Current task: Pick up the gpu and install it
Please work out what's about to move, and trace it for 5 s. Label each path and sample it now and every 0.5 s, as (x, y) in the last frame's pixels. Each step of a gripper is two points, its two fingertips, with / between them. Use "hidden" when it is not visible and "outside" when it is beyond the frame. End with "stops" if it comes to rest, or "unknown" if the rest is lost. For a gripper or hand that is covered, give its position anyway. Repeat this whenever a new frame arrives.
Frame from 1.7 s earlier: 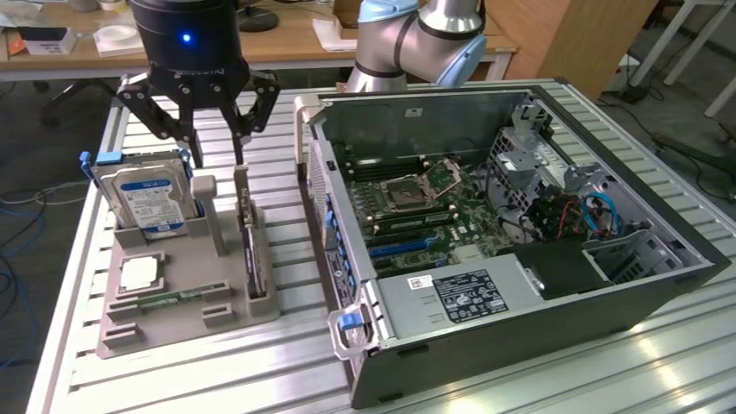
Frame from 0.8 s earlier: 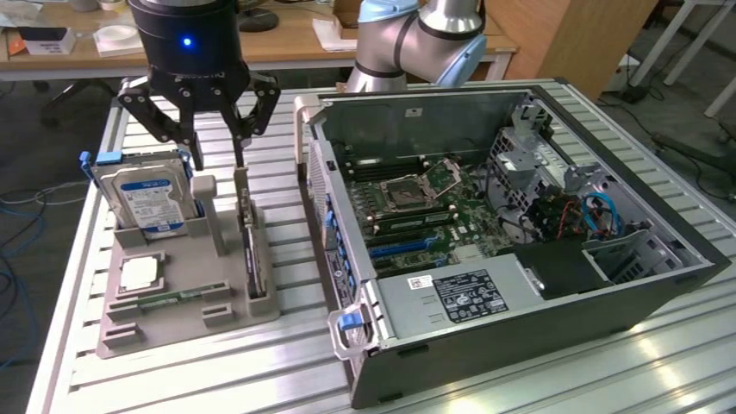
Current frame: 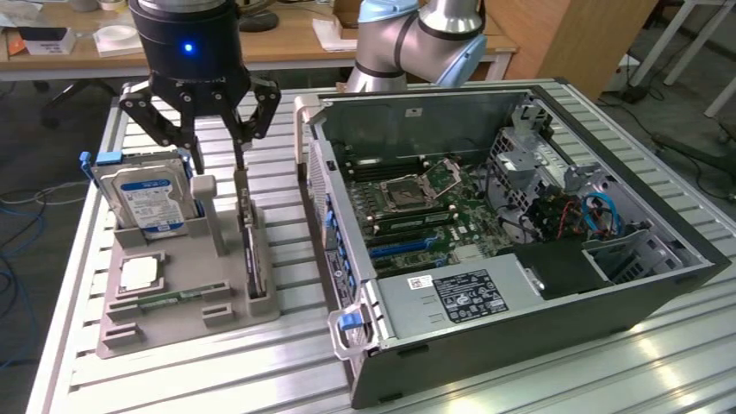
gripper: (240, 170)/(203, 173) (240, 173)/(204, 177) (240, 175)/(205, 179) (241, 176)/(205, 180) (241, 177)/(206, 182) (242, 178)/(206, 183) (242, 179)/(206, 185) (242, 181)/(206, 186) stops

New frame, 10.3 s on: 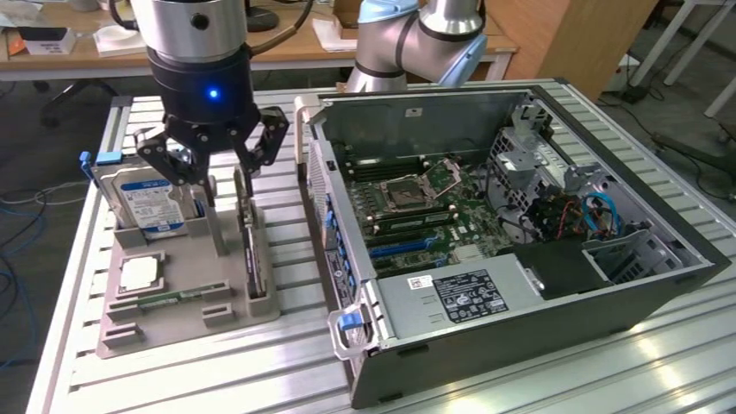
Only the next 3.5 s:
gripper: (247, 196)/(213, 205) (249, 198)/(215, 207) (251, 200)/(217, 209) (252, 204)/(219, 212) (253, 206)/(219, 215) stops

